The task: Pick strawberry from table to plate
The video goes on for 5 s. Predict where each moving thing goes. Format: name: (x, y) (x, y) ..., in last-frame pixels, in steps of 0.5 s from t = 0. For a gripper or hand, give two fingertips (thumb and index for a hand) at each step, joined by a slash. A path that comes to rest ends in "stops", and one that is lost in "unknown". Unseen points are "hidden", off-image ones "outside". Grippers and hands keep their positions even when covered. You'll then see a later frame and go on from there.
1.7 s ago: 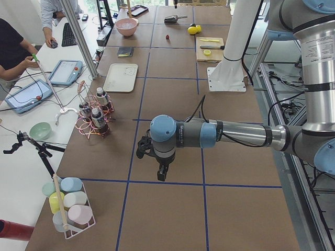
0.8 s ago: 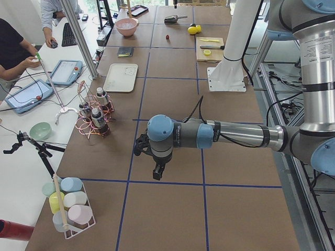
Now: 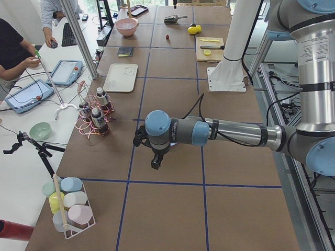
blue plate: (167, 132) (167, 132) (167, 132) (167, 132) (167, 130) (168, 129) (165, 116) (161, 96) (164, 89) (167, 82) (170, 75)
robot's left gripper: (158, 166)/(166, 149) (161, 160)/(169, 145) (162, 156)/(167, 142) (162, 155)/(166, 142) (163, 153)/(167, 142) (165, 148)/(166, 145) (163, 129)/(163, 128) (164, 98)/(164, 98) (170, 87)/(170, 87) (170, 85)/(170, 85) (171, 85)/(171, 84)

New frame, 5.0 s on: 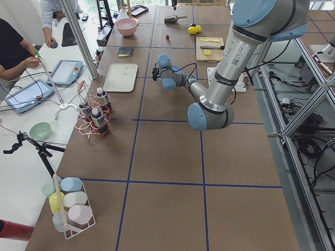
robot's left gripper: (171, 85)/(171, 84) (171, 86)/(171, 85) (169, 89)/(169, 81) (167, 89)/(167, 80) (165, 95)/(166, 86) (163, 99)/(164, 89) (163, 99)/(164, 90) (163, 99)/(164, 90) (163, 99)/(164, 90) (163, 99)/(164, 90) (161, 101)/(162, 92)
robot's right gripper: (175, 12)/(174, 9) (176, 12)/(174, 9) (176, 16)/(174, 13) (175, 29)/(174, 25) (171, 39)/(171, 34) (170, 40)/(170, 36) (169, 41)/(169, 37) (168, 41)/(168, 38) (168, 41)/(168, 38) (168, 40)/(168, 38) (165, 41)/(165, 39)

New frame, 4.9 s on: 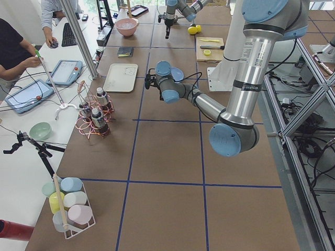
hand of person in blue shirt on the right: (57, 41)/(52, 45) (58, 29)/(55, 32) (59, 20)/(57, 23) outside outside outside outside outside outside outside outside
robot's left gripper: (162, 100)/(163, 90) (159, 115)/(162, 105) (156, 134)/(161, 124) (155, 139)/(161, 129) (155, 139)/(161, 129) (155, 139)/(161, 129) (155, 139)/(161, 129) (155, 139)/(161, 129) (155, 139)/(161, 129) (154, 142)/(160, 132) (145, 161)/(154, 149)
robot's right gripper: (167, 40)/(167, 39) (164, 50)/(165, 49) (171, 65)/(172, 64) (172, 75)/(173, 73) (171, 77)/(173, 75) (171, 78)/(172, 76) (171, 78)/(172, 76) (172, 79)/(173, 76) (171, 79)/(174, 73) (175, 62)/(177, 56) (173, 34)/(173, 29)

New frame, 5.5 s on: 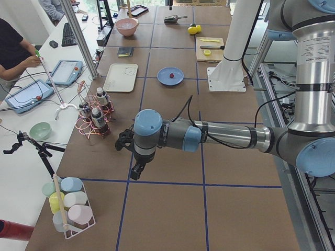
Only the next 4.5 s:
robot's left gripper: (137, 177)/(148, 160) (147, 182)/(153, 163) (159, 185)/(163, 166) (158, 180)/(161, 161) (154, 181)/(158, 161) (158, 183)/(163, 164) (164, 184)/(169, 165) (163, 183)/(169, 164) stops

